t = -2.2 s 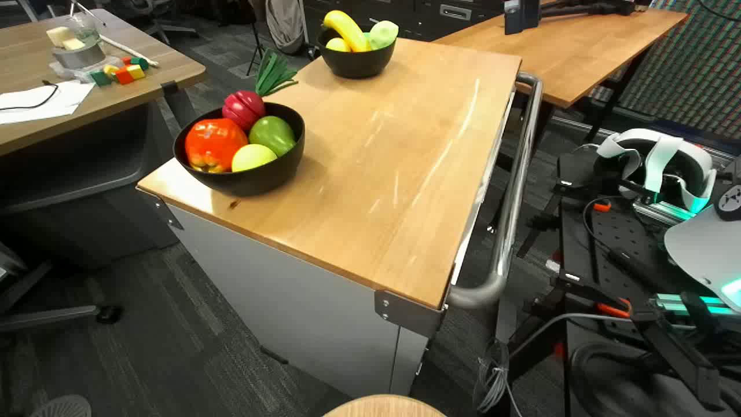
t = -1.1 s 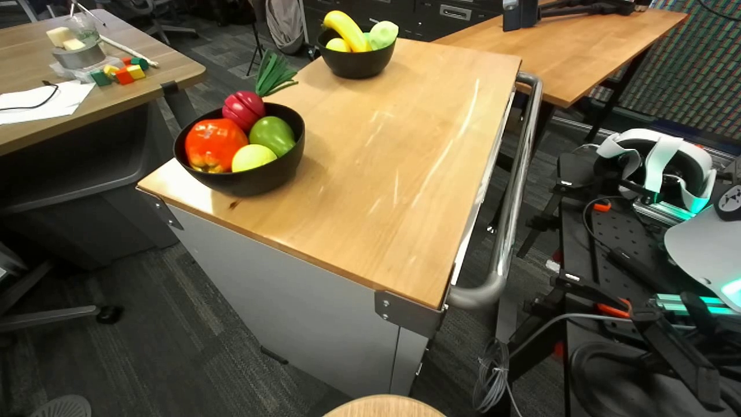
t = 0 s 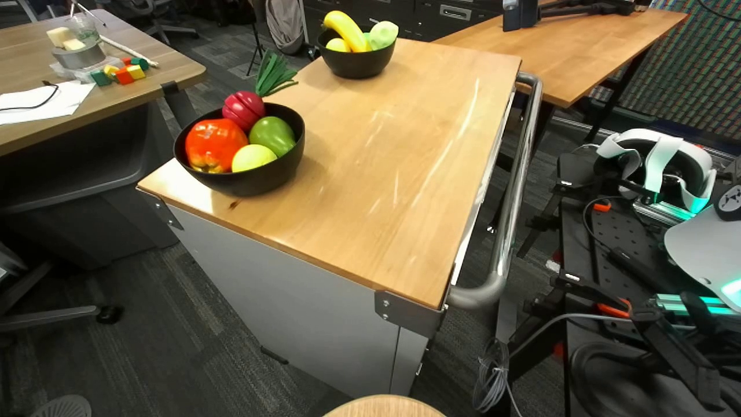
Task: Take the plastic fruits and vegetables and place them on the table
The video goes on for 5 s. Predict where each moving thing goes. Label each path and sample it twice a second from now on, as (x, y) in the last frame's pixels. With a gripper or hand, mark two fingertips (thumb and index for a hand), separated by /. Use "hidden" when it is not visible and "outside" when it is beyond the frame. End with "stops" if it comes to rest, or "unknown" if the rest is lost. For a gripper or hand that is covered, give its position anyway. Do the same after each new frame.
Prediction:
red toy radish with green leaves: (252, 100) (252, 100) (252, 100) (252, 100) (252, 100) (252, 100) (252, 100) (252, 100) (252, 100) (257, 90) (265, 74)
gripper: (527, 27)/(512, 32) (527, 27)/(512, 32) outside outside outside (324, 63)/(292, 70) (321, 70)/(290, 79) (304, 72)/(275, 86) (293, 76)/(273, 88) (284, 85)/(280, 87) (272, 76)/(271, 76)

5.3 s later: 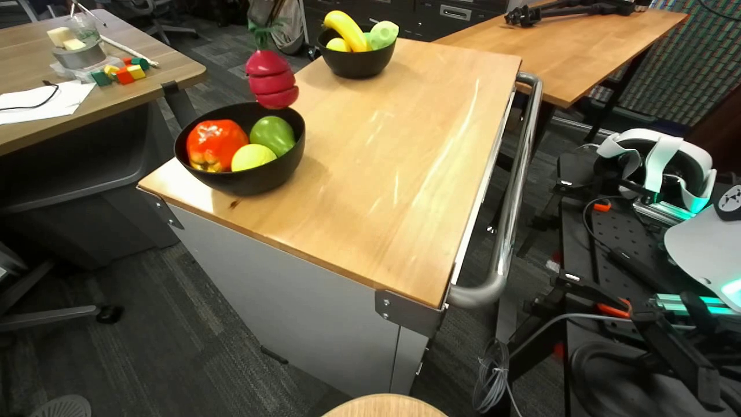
red toy radish with green leaves: (270, 66) (378, 53) (432, 136) (434, 160) stops
gripper: (262, 27)/(261, 27) outside (444, 111)/(444, 112) (457, 138)/(454, 146) (470, 85)/(469, 108) (462, 88)/(468, 122) (318, 5)/(314, 54) (266, 21)/(250, 65) (255, 33)/(227, 68) (261, 59)/(228, 93) (268, 94)/(234, 127)

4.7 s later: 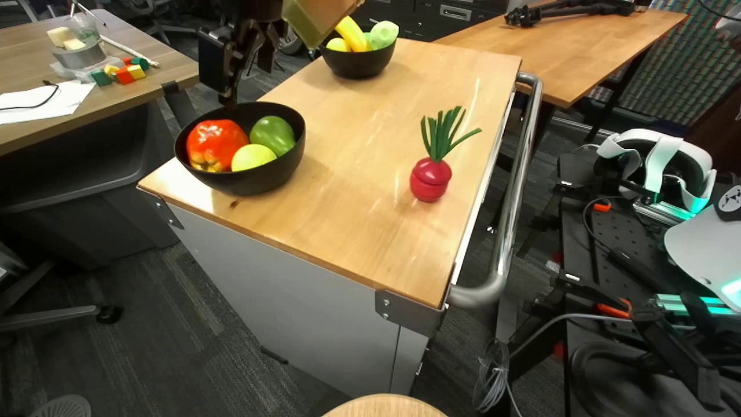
red-orange plastic pepper: (218, 147) (217, 147) (217, 147) (214, 145) (213, 148) (210, 149) (205, 150) (199, 150) (201, 145) (240, 135) (252, 78)
yellow plastic lemon: (255, 163) (255, 163) (255, 163) (255, 163) (255, 163) (251, 165) (240, 168) (229, 170) (232, 164) (272, 159) (262, 153)
green plastic pear: (272, 140) (272, 140) (272, 140) (271, 139) (270, 138) (266, 139) (259, 141) (253, 143) (255, 139) (292, 136) (294, 139)
black bowl: (240, 148) (240, 148) (240, 148) (238, 148) (237, 148) (234, 149) (225, 151) (218, 152) (220, 146) (260, 143) (264, 142)
gripper: (263, 72)/(229, 105) (269, 94)/(236, 126) (272, 122)/(245, 152) (264, 120)/(237, 152) (252, 116)/(227, 152) (240, 109)/(212, 144) (237, 124)/(211, 162) (227, 134)/(200, 172) (229, 129)/(205, 164) (266, 121)/(246, 156) (277, 69)/(251, 101)

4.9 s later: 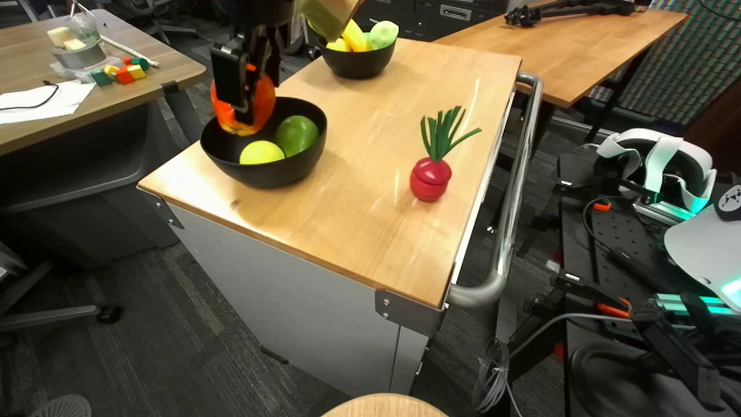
red-orange plastic pepper: (243, 102) (279, 21) (329, 51) (329, 72) (325, 90) (308, 86) (335, 88) (324, 89) (321, 90) (329, 91) (332, 91)
yellow plastic lemon: (263, 160) (259, 135) (267, 132) (267, 132) (267, 132) (267, 131) (267, 131) (267, 132) (265, 136) (265, 96) (314, 80)
gripper: (271, 87)/(247, 121) (307, 7)/(274, 25) (353, 49)/(321, 60) (366, 81)/(337, 95) (358, 57)/(323, 72) (306, 39)/(255, 42) (293, 99)/(243, 111) (292, 118)/(245, 137) (284, 142)/(258, 158) (276, 118)/(253, 133) (352, 54)/(331, 68)

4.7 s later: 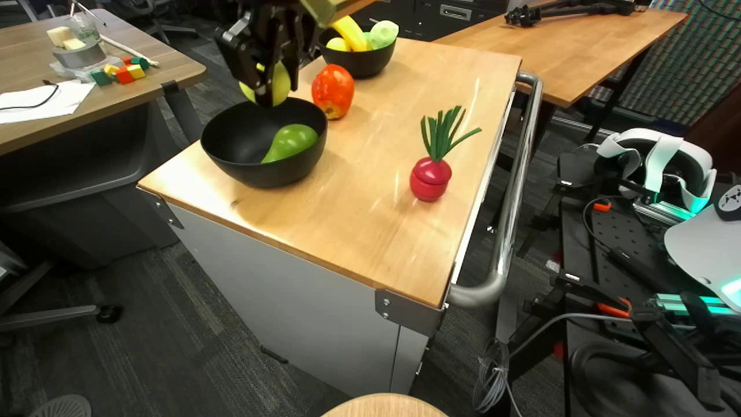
yellow plastic lemon: (265, 83) (339, 78) (384, 84) (386, 107) stops
green plastic pear: (289, 145) (289, 146) (288, 146) (288, 146) (288, 146) (288, 146) (286, 148) (282, 151) (284, 142) (294, 112) (304, 81)
gripper: (287, 91)/(265, 107) (380, 57)/(361, 71) (406, 100)/(388, 113) (400, 81)/(364, 104) (345, 62)/(298, 71) (310, 109)/(261, 121) (296, 130)/(246, 145) (305, 142)/(259, 163) (299, 147)/(263, 164) (288, 136)/(250, 150) (304, 77)/(267, 93)

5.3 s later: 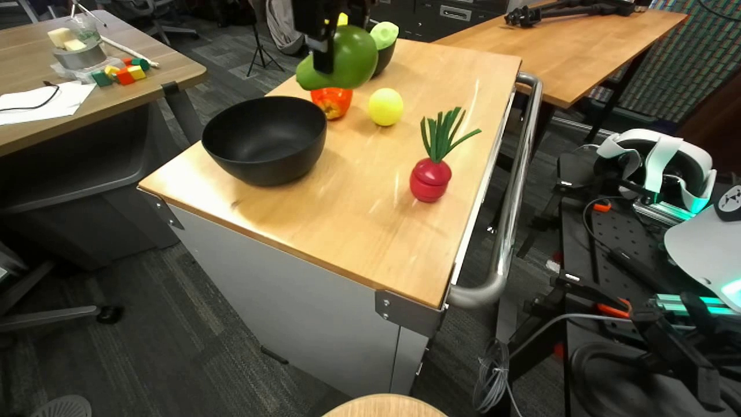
green plastic pear: (342, 59) (404, 68) (427, 93) (421, 107) (416, 120) stops
human hand: outside outside outside outside outside outside outside (700, 36)/(680, 52) (701, 45)/(682, 62) (708, 57)/(688, 74) (713, 63)/(694, 79)
gripper: (354, 49)/(326, 70) (416, 51)/(398, 74) (435, 91)/(420, 113) (422, 116)/(405, 137) (411, 76)/(385, 99) outside outside outside outside (362, 11)/(327, 9) (357, 28)/(333, 29)

